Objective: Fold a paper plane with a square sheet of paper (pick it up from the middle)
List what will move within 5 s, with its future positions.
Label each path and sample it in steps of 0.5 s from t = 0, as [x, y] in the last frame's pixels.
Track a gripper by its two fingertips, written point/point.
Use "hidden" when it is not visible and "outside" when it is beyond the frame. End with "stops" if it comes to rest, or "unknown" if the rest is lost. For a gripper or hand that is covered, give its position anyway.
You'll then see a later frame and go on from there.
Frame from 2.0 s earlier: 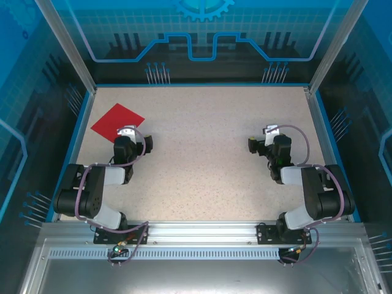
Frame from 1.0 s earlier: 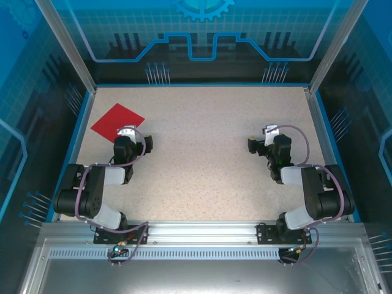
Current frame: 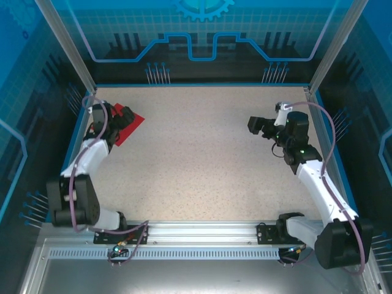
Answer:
red square paper sheet: [118, 124] [118, 124] [118, 124] [118, 124] [126, 128] [146, 139] [165, 147] [184, 152] [195, 154] [195, 154] [207, 161]
robot's left gripper: [111, 125]/[128, 113] [124, 123]/[138, 110] [133, 136]/[144, 121] [134, 131]/[147, 118] [124, 130]/[138, 117] [141, 142]/[156, 130] [181, 160]/[200, 157] [197, 165]/[216, 164] [178, 157]/[198, 153] [156, 160]/[175, 153] [151, 158]/[171, 150]
robot's right gripper: [252, 118]/[271, 121] [228, 142]/[243, 145] [229, 148]/[245, 151] [229, 153]/[245, 157] [230, 153]/[246, 158] [232, 158]/[248, 162] [241, 163]/[259, 167] [246, 167]/[264, 175] [233, 158]/[248, 166] [196, 145]/[210, 149] [203, 162]/[218, 165]

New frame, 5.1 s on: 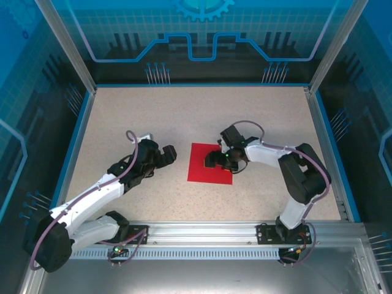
red square paper sheet: [211, 164] [217, 166] stops
robot's left gripper: [152, 158]/[171, 151] [154, 161]/[173, 155] [153, 160]/[171, 155] [158, 164]/[177, 159] [163, 162]/[182, 157] [163, 155]/[182, 151] [162, 152]/[181, 148] [162, 154]/[181, 150] stops
robot's right gripper: [208, 166]/[223, 168] [210, 168]/[226, 169] [207, 182]/[224, 180] [213, 177]/[233, 173] [210, 165]/[231, 163] [213, 166]/[234, 164] [210, 169]/[230, 166] stops

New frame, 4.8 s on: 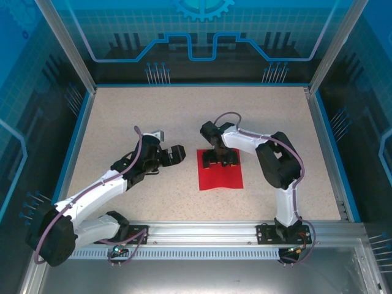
robot's right gripper: [210, 167]/[230, 165] [212, 165]/[227, 164] [208, 158]/[228, 156] [208, 158]/[228, 156] [209, 155]/[225, 154] [206, 149]/[227, 146] [209, 176]/[225, 172] [210, 173]/[231, 170] [203, 167]/[224, 164] [205, 167]/[220, 164] [204, 156]/[224, 154]

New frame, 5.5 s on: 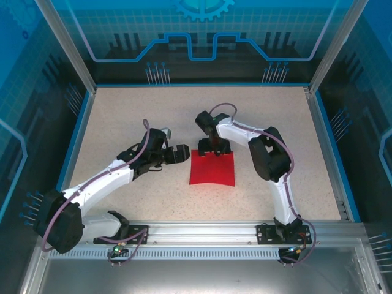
robot's left gripper: [167, 154]/[186, 152] [167, 153]/[187, 151] [168, 153]/[187, 151] [167, 153]/[187, 151] [167, 153]/[187, 151] [167, 153]/[187, 151] [167, 153]/[187, 151] [168, 155]/[187, 152] [168, 156]/[187, 153] [168, 156]/[187, 154] [189, 147]/[202, 145]
robot's right gripper: [205, 155]/[223, 154] [204, 155]/[223, 153] [202, 164]/[223, 161] [203, 168]/[218, 167] [201, 162]/[221, 159] [204, 157]/[222, 155] [204, 157]/[221, 155] [201, 162]/[222, 159] [201, 171]/[220, 168] [201, 168]/[219, 165] [211, 171]/[225, 171]

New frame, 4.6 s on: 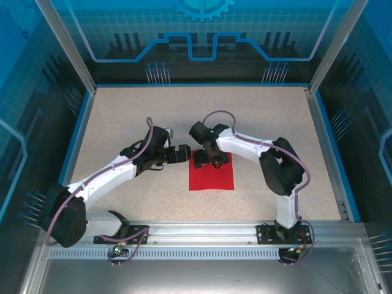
red square paper sheet: [211, 170] [211, 170] [216, 167] [221, 167] [222, 171] [222, 173] [222, 179] [225, 181] [225, 180] [225, 180] [216, 174]
robot's left gripper: [168, 155]/[188, 153] [196, 147]/[207, 145] [205, 156]/[215, 154] [205, 170]/[215, 168] [205, 181]/[216, 179] [173, 156]/[184, 151] [169, 158]/[181, 152] [168, 158]/[181, 152] [168, 160]/[181, 155] stops
robot's right gripper: [201, 166]/[220, 162] [209, 177]/[221, 177] [220, 178]/[231, 178] [229, 165]/[239, 166] [226, 157]/[237, 157] [202, 171]/[211, 171] [209, 190]/[218, 187] [215, 177]/[236, 177] [215, 178]/[234, 181] [218, 179]/[233, 180] [220, 176]/[225, 176]

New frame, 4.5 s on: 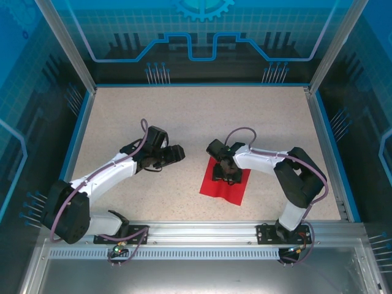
red square paper sheet: [225, 180] [216, 174] [207, 167] [200, 162] [202, 163] [204, 163] [206, 164] [208, 167] stops
robot's left gripper: [168, 160]/[182, 155] [168, 161]/[181, 156] [168, 160]/[182, 155] [171, 159]/[185, 154] [183, 165]/[196, 158] [201, 158]/[205, 155] [211, 158]/[211, 158] [208, 163]/[208, 163] [207, 163]/[208, 163] [201, 164]/[207, 161] [189, 161]/[197, 158]
robot's right gripper: [218, 179]/[233, 180] [220, 176]/[225, 176] [201, 156]/[205, 157] [207, 164]/[211, 167] [208, 161]/[215, 166] [210, 165]/[219, 169] [215, 161]/[224, 166] [217, 164]/[224, 168] [214, 165]/[221, 167] [214, 168]/[220, 170] [212, 169]/[220, 172]

